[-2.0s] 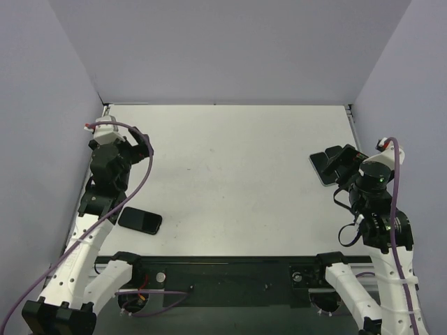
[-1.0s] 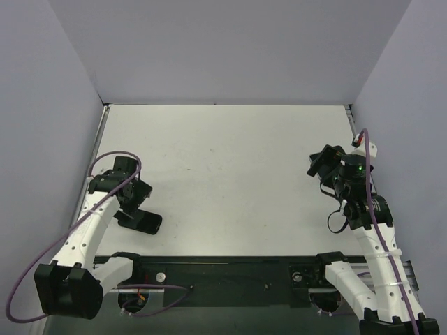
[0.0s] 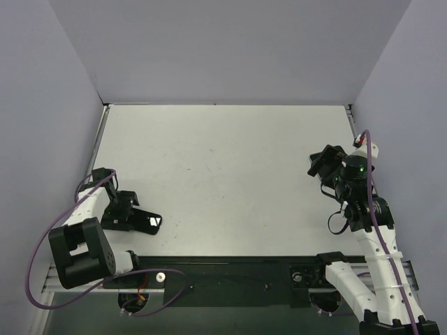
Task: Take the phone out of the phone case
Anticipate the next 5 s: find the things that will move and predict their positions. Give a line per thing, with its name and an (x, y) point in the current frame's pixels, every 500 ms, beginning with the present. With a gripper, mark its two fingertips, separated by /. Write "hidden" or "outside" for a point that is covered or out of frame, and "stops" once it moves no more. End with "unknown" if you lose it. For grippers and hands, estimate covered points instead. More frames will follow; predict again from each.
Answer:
black phone: (140, 221) (140, 221) (140, 221) (140, 220) (141, 219) (142, 217) (144, 210) (197, 184) (218, 183) (222, 183) (227, 180)
black phone case: (140, 221) (140, 221) (140, 221) (140, 220) (141, 219) (142, 217) (144, 210) (197, 184) (218, 183) (222, 183) (227, 180)
robot's left gripper: (133, 229)/(137, 207) (134, 230)/(138, 207) (137, 236)/(142, 213) (138, 233)/(142, 210) (138, 231)/(142, 209) (138, 230)/(143, 211) (137, 222)/(147, 203) (190, 189)/(204, 179) (212, 187)/(225, 177) (216, 187)/(229, 177) (216, 180)/(229, 174)
robot's right gripper: (314, 163)/(341, 175) (313, 163)/(340, 175) (313, 163)/(340, 175) (313, 163)/(340, 175) (312, 163)/(339, 175) (312, 163)/(339, 175) (308, 163)/(335, 175) (257, 185)/(279, 186) (226, 205)/(241, 199) (225, 197)/(229, 196) (228, 193)/(230, 192)

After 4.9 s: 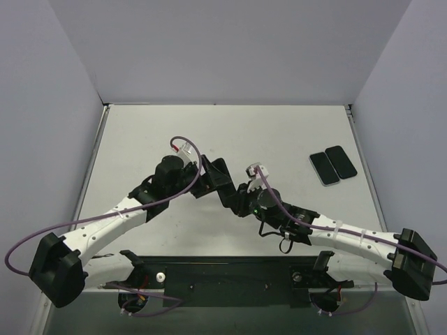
black phone: (223, 183) (238, 169) (241, 160) (227, 164) (228, 159) (224, 161) (222, 164) (223, 168) (223, 171) (223, 172) (220, 172)
black phone case: (223, 183) (238, 169) (241, 160) (227, 164) (228, 159) (224, 161) (222, 164) (223, 168) (223, 171) (223, 172) (220, 172)
robot's left gripper: (217, 186)/(230, 179) (208, 147)/(216, 143) (226, 151)/(229, 149) (229, 150)/(228, 149) (230, 152)/(229, 151) (223, 150)/(223, 150) (224, 157)/(223, 158) (226, 161)/(226, 162) (227, 164)/(226, 165) (227, 167)/(226, 168) (232, 164)/(231, 163)
robot's right gripper: (226, 198)/(228, 197) (244, 187)/(246, 186) (239, 174)/(240, 174) (226, 181)/(227, 181) (226, 175)/(227, 175) (229, 183)/(238, 178) (234, 200)/(238, 194) (234, 199)/(238, 193) (232, 198)/(233, 197) (228, 203)/(229, 200) (227, 192)/(227, 190)

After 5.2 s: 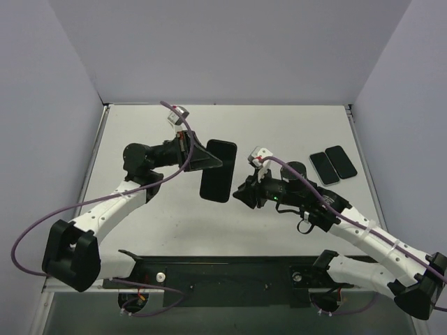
black phone: (218, 171) (213, 161) (211, 160) (210, 161) (209, 161) (208, 158) (207, 152) (205, 155) (201, 155) (200, 153) (199, 150)
black phone case: (218, 171) (213, 161) (211, 160) (210, 161) (209, 161) (208, 158) (207, 152) (205, 155) (201, 155) (200, 153) (199, 150)
robot's left gripper: (224, 161)/(223, 161) (215, 151)/(215, 150) (214, 151)/(213, 150) (213, 151)/(212, 150) (212, 152)/(211, 150) (213, 152)/(212, 150) (213, 141)/(211, 140) (211, 144)/(211, 143) (204, 144)/(204, 144) (205, 142)/(205, 141) (202, 140)/(201, 139)
robot's right gripper: (233, 193)/(237, 188) (224, 195)/(227, 189) (224, 195)/(225, 190) (221, 192)/(221, 190) (218, 190)/(218, 188) (217, 193)/(217, 190) (213, 180)/(215, 178) (225, 183)/(234, 179) (226, 183)/(229, 182) (215, 179)/(217, 179) (211, 176)/(213, 177)

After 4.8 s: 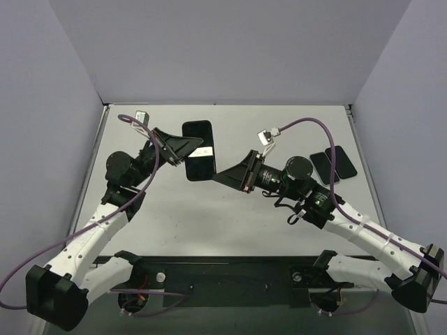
black phone: (199, 151) (199, 148) (198, 145) (208, 142) (227, 138) (232, 136) (231, 137) (229, 139) (226, 140) (223, 140) (232, 126)
black phone case: (199, 151) (199, 148) (198, 145) (208, 142) (227, 138) (232, 136) (231, 137) (229, 139) (226, 140) (223, 140) (232, 126)
robot's left gripper: (203, 140)/(203, 139) (200, 138)/(200, 137) (204, 135)/(203, 133) (211, 156)/(214, 151) (210, 166)/(213, 164) (215, 160)/(216, 159) (217, 159)/(217, 159) (218, 159)/(218, 159) (213, 165)/(213, 166) (210, 163)/(210, 164) (203, 170)/(205, 171)
robot's right gripper: (213, 177)/(214, 177) (208, 169)/(210, 170) (200, 163)/(201, 164) (209, 160)/(209, 160) (225, 156)/(225, 157) (229, 155)/(230, 156) (228, 156)/(228, 156) (227, 157)/(227, 158) (226, 161)/(226, 162) (224, 158)/(224, 160) (235, 145)/(234, 146)

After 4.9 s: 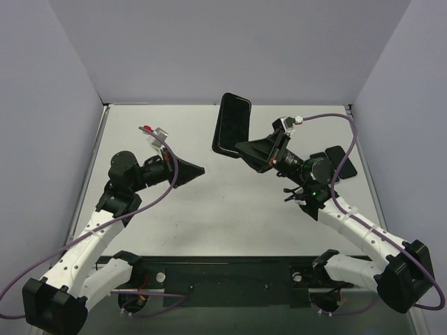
black phone: (232, 126) (229, 128) (227, 130) (224, 132) (223, 133) (227, 157) (236, 170) (250, 163) (264, 146) (278, 129) (277, 130)
black phone case: (232, 126) (229, 128) (227, 130) (224, 132) (223, 133) (190, 133) (171, 128) stops
robot's left gripper: (204, 169)/(204, 169) (206, 161)/(206, 166) (212, 155)/(212, 159) (213, 150)/(214, 152) (212, 152)/(213, 153) (173, 135)/(175, 133) (162, 132)/(164, 131) (159, 132)/(163, 128) (144, 144)/(158, 133) (188, 136)/(204, 131) (189, 135)/(204, 130)
robot's right gripper: (236, 145)/(234, 146) (233, 148)/(232, 149) (229, 150)/(227, 151) (227, 152)/(225, 153) (224, 156)/(223, 157) (217, 182)/(218, 183) (241, 186)/(242, 186) (247, 188)/(248, 189) (250, 176)/(252, 177) (275, 139)/(277, 140) (278, 136)/(280, 137)

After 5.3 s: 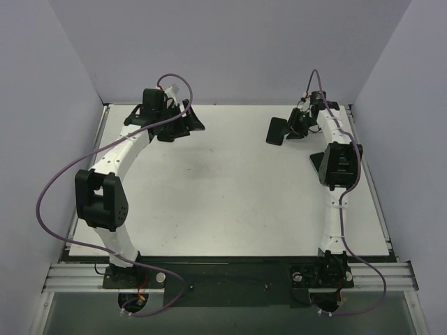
phone with light rim: (324, 168) (324, 168) (321, 168) (318, 168) (315, 168) (313, 169) (311, 169) (289, 169) (263, 168) (246, 165) (247, 159)
robot's left gripper: (189, 134)/(204, 128) (190, 135)/(205, 128) (194, 134)/(207, 127) (196, 134)/(208, 127) (197, 134)/(209, 126) (198, 135)/(209, 127) (198, 135)/(209, 127) (212, 139)/(222, 132) (236, 160)/(248, 156) (241, 161)/(243, 160) (248, 149)/(249, 149)
robot's right gripper: (282, 136)/(286, 138) (315, 148)/(328, 155) (323, 166)/(343, 177) (327, 160)/(341, 177) (308, 162)/(323, 177) (301, 169)/(323, 177) (303, 171)/(319, 177) (283, 180)/(297, 190) (248, 175)/(262, 178) (234, 175)/(250, 177) (239, 178)/(255, 176)

